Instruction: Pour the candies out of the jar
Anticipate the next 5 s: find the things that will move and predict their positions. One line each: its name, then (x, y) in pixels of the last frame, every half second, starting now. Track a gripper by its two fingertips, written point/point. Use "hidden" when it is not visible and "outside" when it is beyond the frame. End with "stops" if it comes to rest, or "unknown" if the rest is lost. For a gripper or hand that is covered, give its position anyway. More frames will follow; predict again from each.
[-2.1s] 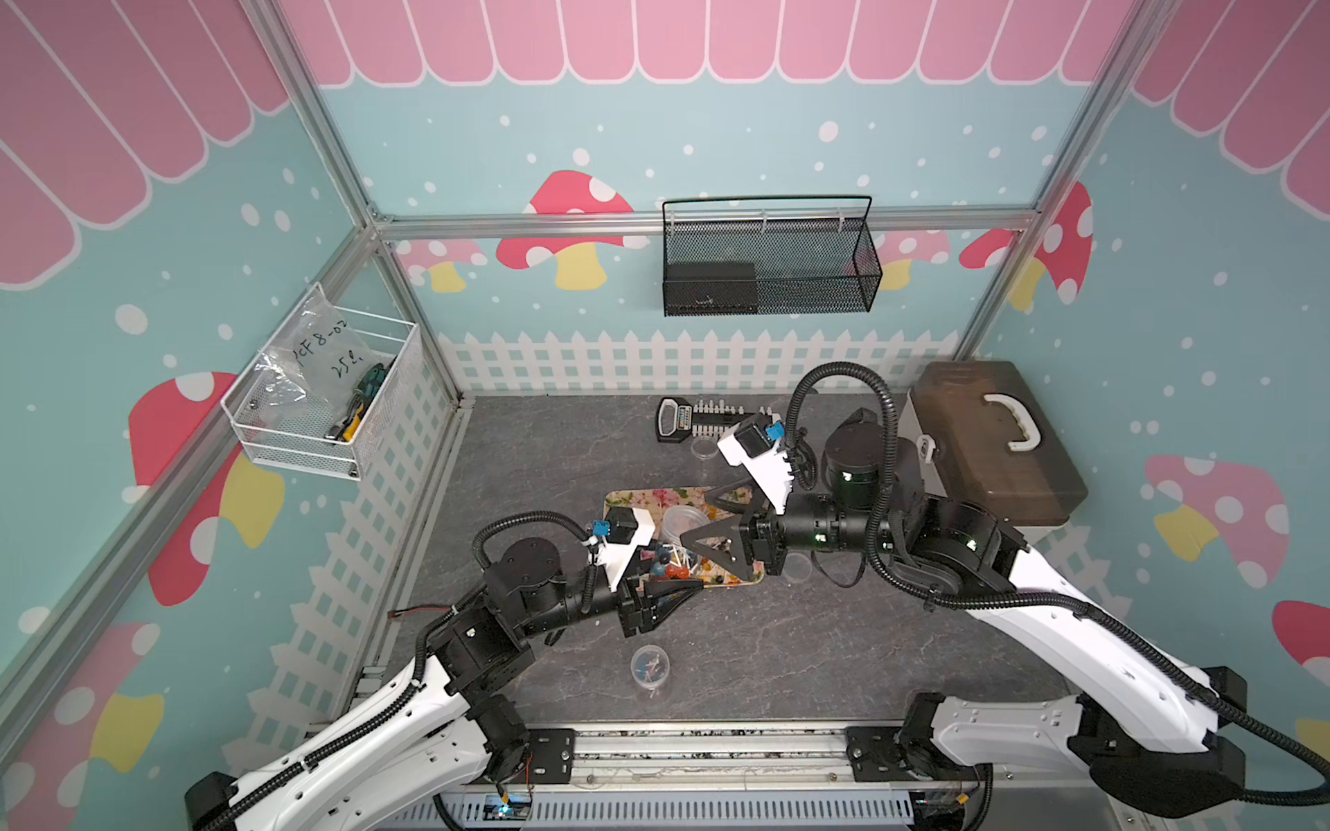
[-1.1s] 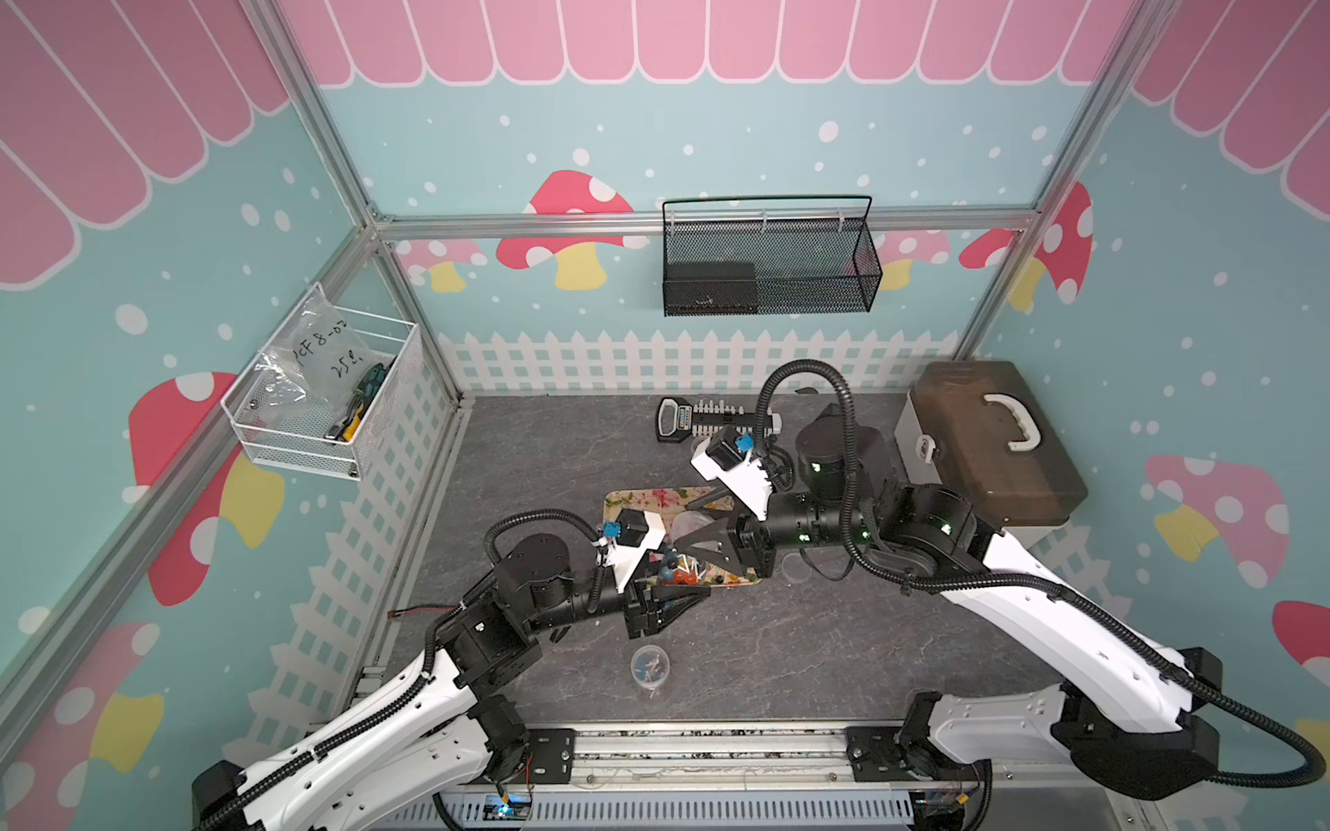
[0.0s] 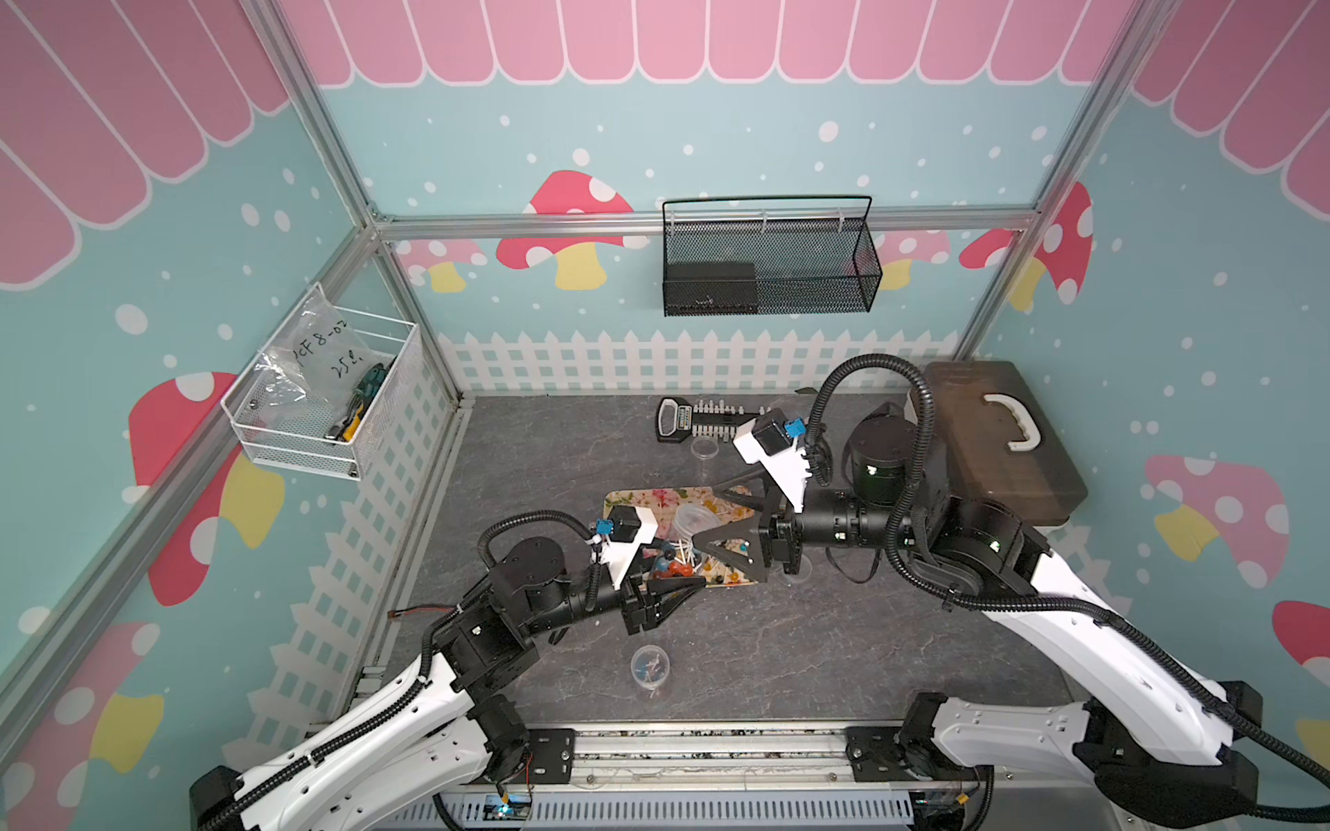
robot's right gripper: (694, 540)/(713, 496) (679, 533)/(707, 502) (677, 529)/(705, 502) (679, 529)/(698, 509) (695, 551)/(698, 516) (704, 557)/(710, 495) (689, 529)/(715, 497) (676, 526)/(699, 503) (681, 528)/(693, 505) (693, 549)/(694, 506) (707, 515)/(726, 473)

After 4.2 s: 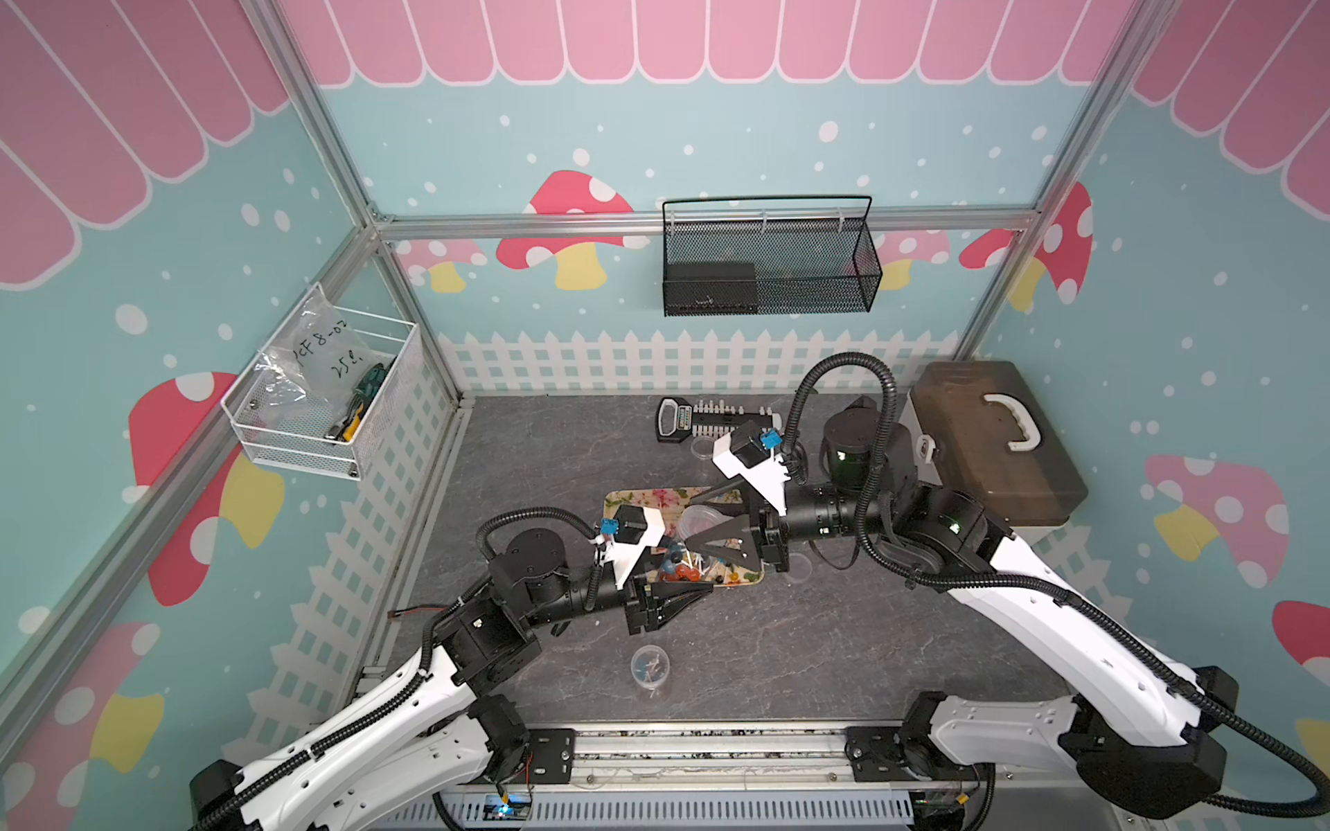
clear round jar lid: (702, 526) (695, 526) (691, 524) (689, 522) (688, 519) (697, 519) (707, 512) (754, 524) (797, 587) (803, 602) (804, 608)
robot's right gripper: (689, 541)/(693, 510) (699, 550)/(701, 492) (700, 514)/(727, 483) (675, 526)/(705, 503) (677, 527)/(695, 510) (690, 540)/(696, 506) (696, 535)/(699, 498) (739, 520)/(759, 495) (788, 593)/(813, 582) (788, 613)/(816, 606) (782, 603)/(816, 597)

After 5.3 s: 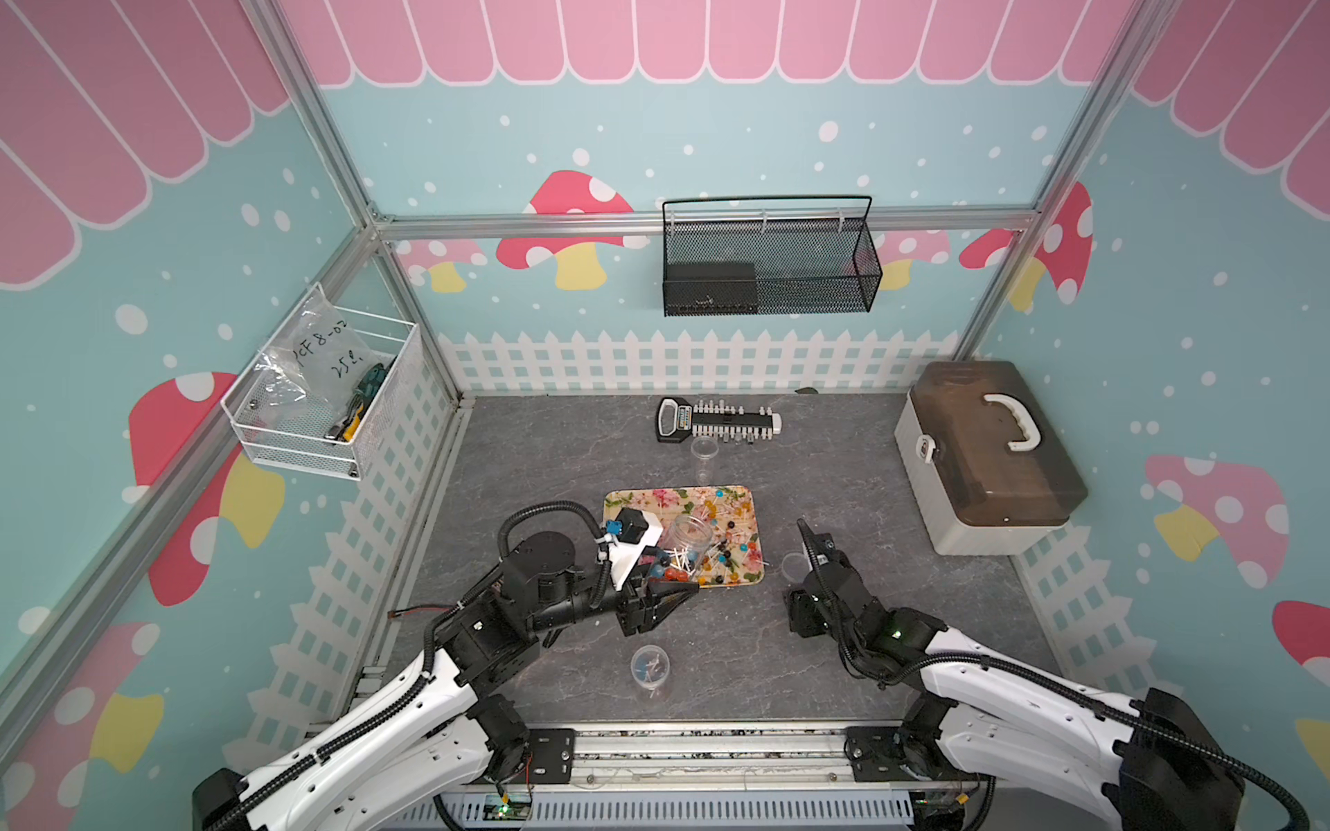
clear plastic candy jar: (684, 544) (669, 547) (663, 548) (657, 547) (646, 544) (639, 542) (634, 540) (633, 539) (630, 533) stops
colorful lollipop candies: (669, 561) (658, 560) (657, 557) hidden hidden hidden hidden hidden hidden (684, 524) (689, 522)
robot's left gripper: (680, 556)/(697, 586) (662, 570)/(685, 586) (648, 572)/(674, 584) (642, 571)/(669, 586) (629, 551)/(654, 572) (621, 551)/(642, 577) (620, 553)/(646, 576) (626, 559)/(645, 576) (615, 529)/(628, 554) (618, 525)/(617, 553) (621, 517)/(614, 544)

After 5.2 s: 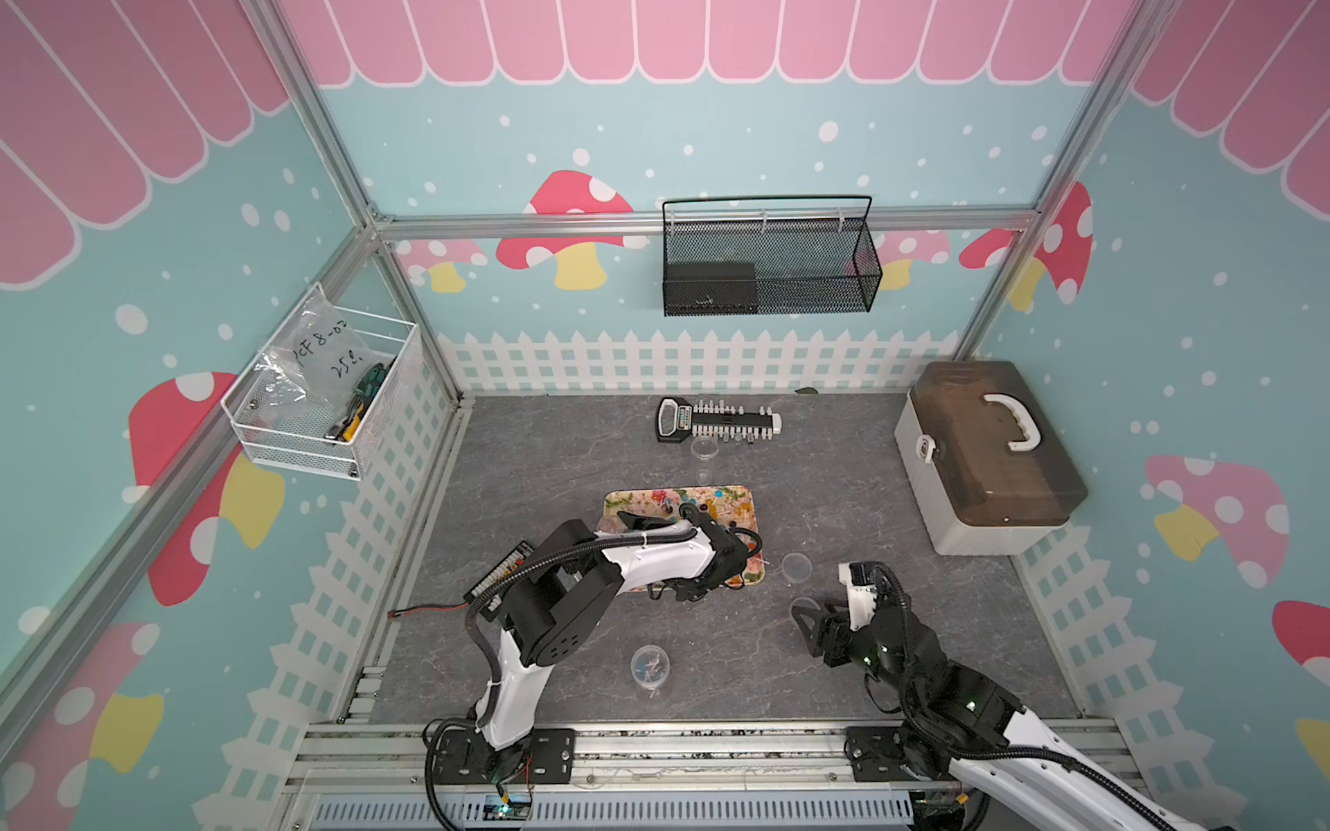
clear plastic candy jar: (621, 526) (621, 528) (621, 526) (621, 529) (625, 530) (627, 531) (629, 534) (643, 541) (660, 548) (670, 556) (675, 551)
robot's left gripper: (621, 515)/(613, 542) (616, 516)/(607, 542) (626, 517)/(617, 542) (619, 523)/(611, 549) (611, 527)/(604, 554) (612, 523)/(604, 550) (610, 526)/(612, 554) (609, 532)/(633, 554) (649, 556)/(670, 582) (656, 555)/(676, 583) (660, 559)/(679, 592)
robot's right gripper: (793, 611)/(822, 605) (795, 613)/(823, 608) (797, 614)/(825, 611) (798, 614)/(825, 611) (798, 615)/(825, 612) (799, 614)/(825, 612) (801, 618)/(827, 616) (783, 572)/(808, 566) (699, 505)/(714, 493) (692, 532)/(701, 525) (693, 539)/(694, 538)

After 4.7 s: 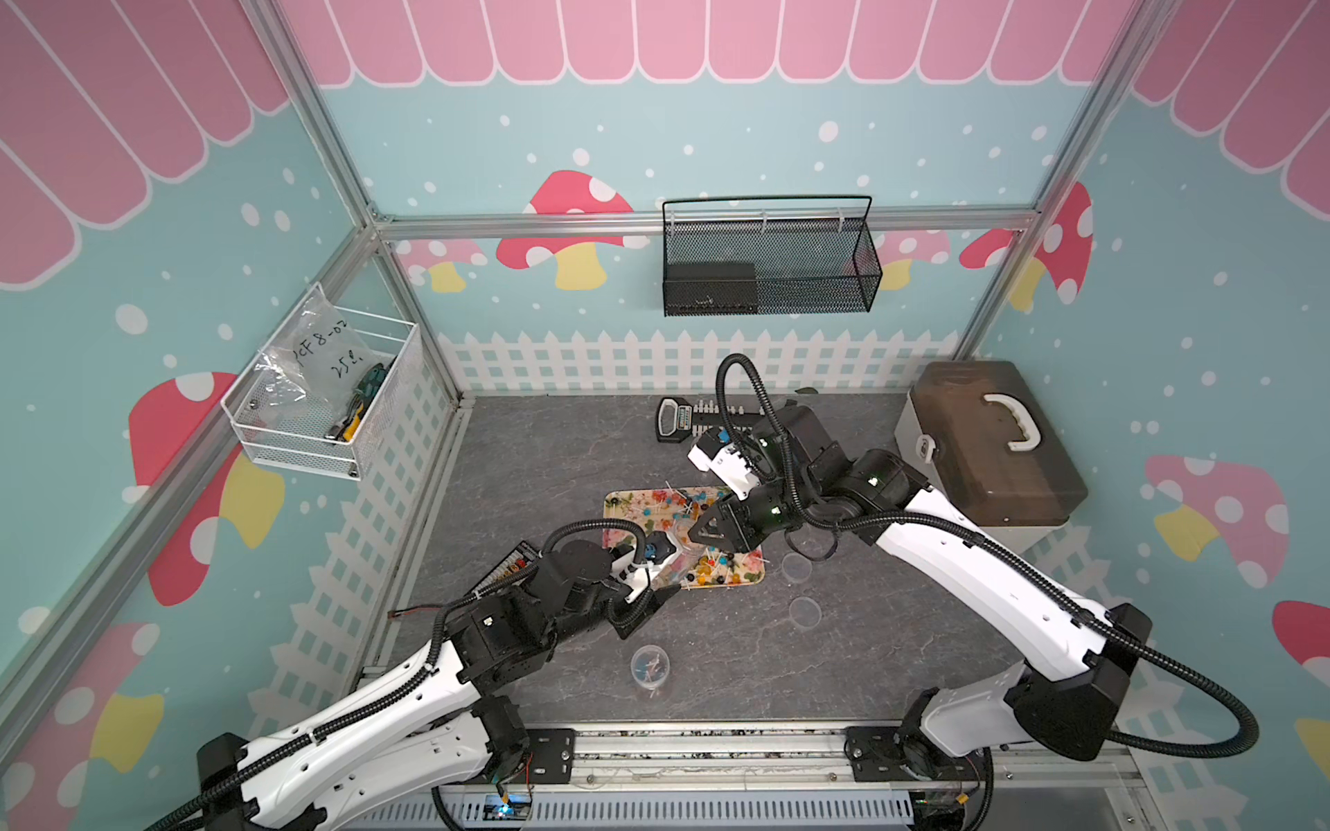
clear plastic candy jar: (671, 559) (678, 546) (731, 475) (757, 456) stops
clear plastic candy jar: (651, 667) (651, 667) (651, 667) (651, 667) (651, 667) (651, 667) (651, 667) (651, 667) (651, 667) (660, 632) (683, 544)
robot's left gripper: (658, 557)/(676, 585) (645, 536)/(684, 589) (575, 542)/(631, 567) (584, 548)/(638, 570) (590, 551)/(642, 572) (586, 551)/(637, 567) (570, 543)/(605, 525) (578, 550)/(608, 529) (578, 558)/(606, 534) (578, 557)/(605, 534) (608, 535)/(641, 567)
robot's right gripper: (691, 537)/(699, 530) (695, 525)/(696, 524) (759, 453)/(760, 453) (769, 439)/(771, 439) (764, 449)/(778, 443) (774, 411)/(801, 400) (710, 560)/(733, 534) (658, 667)/(679, 622) (639, 690)/(657, 644) (643, 667)/(657, 637) (678, 522)/(696, 498)

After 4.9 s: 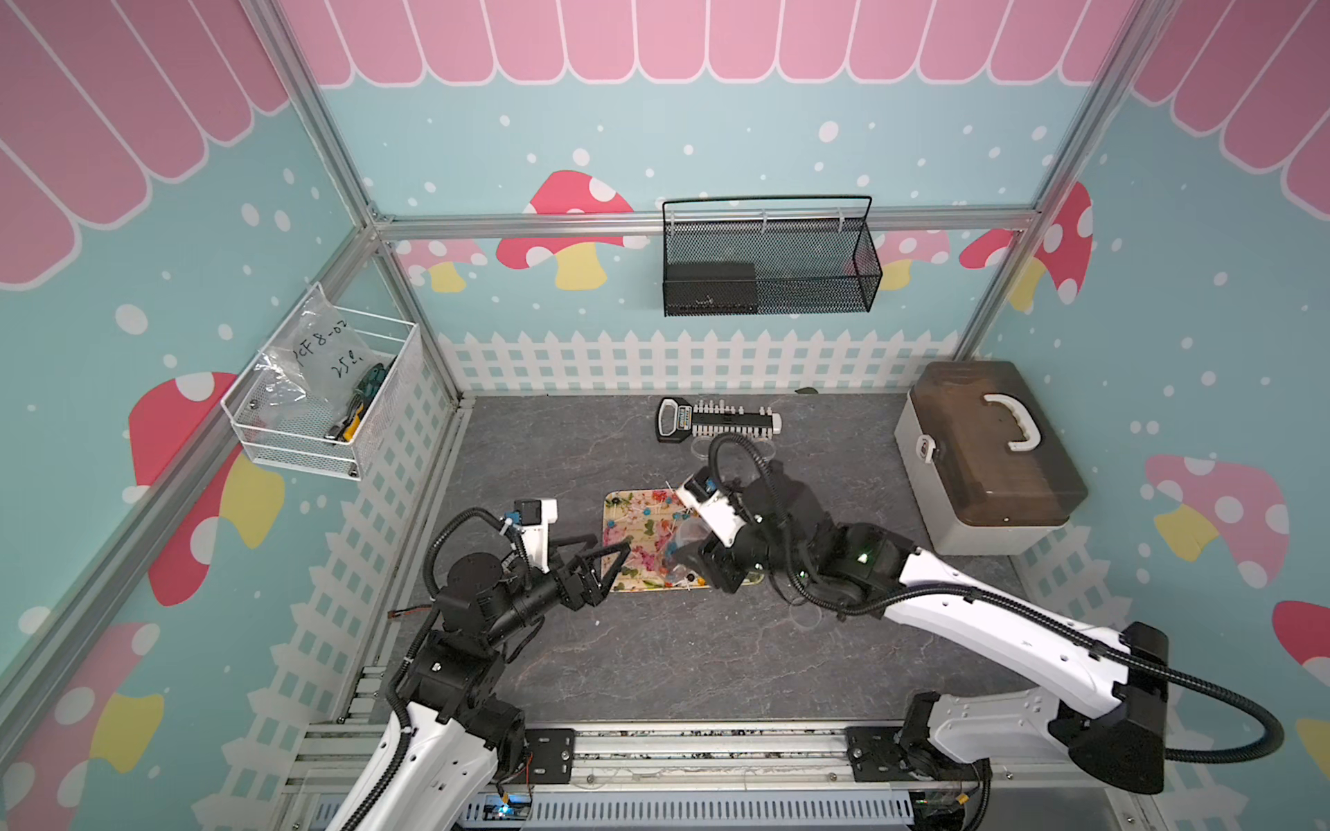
robot's left gripper: (596, 537)/(627, 547) (633, 528)/(664, 578) (680, 546)/(694, 588) (680, 551)/(692, 586) (670, 543)/(689, 573) (675, 538)/(696, 568) (675, 539)/(696, 569) (678, 543)/(698, 573) (698, 564)/(707, 602) (688, 562)/(699, 598) (679, 547)/(697, 579)
robot's right gripper: (674, 554)/(693, 531) (673, 541)/(681, 514) (673, 555)/(679, 529) (673, 557)/(682, 523) (688, 506)/(711, 485) (669, 514)/(697, 497) (661, 521)/(685, 508) (663, 523)/(681, 509) (676, 558)/(674, 524) (690, 550)/(690, 496) (679, 509)/(701, 486)

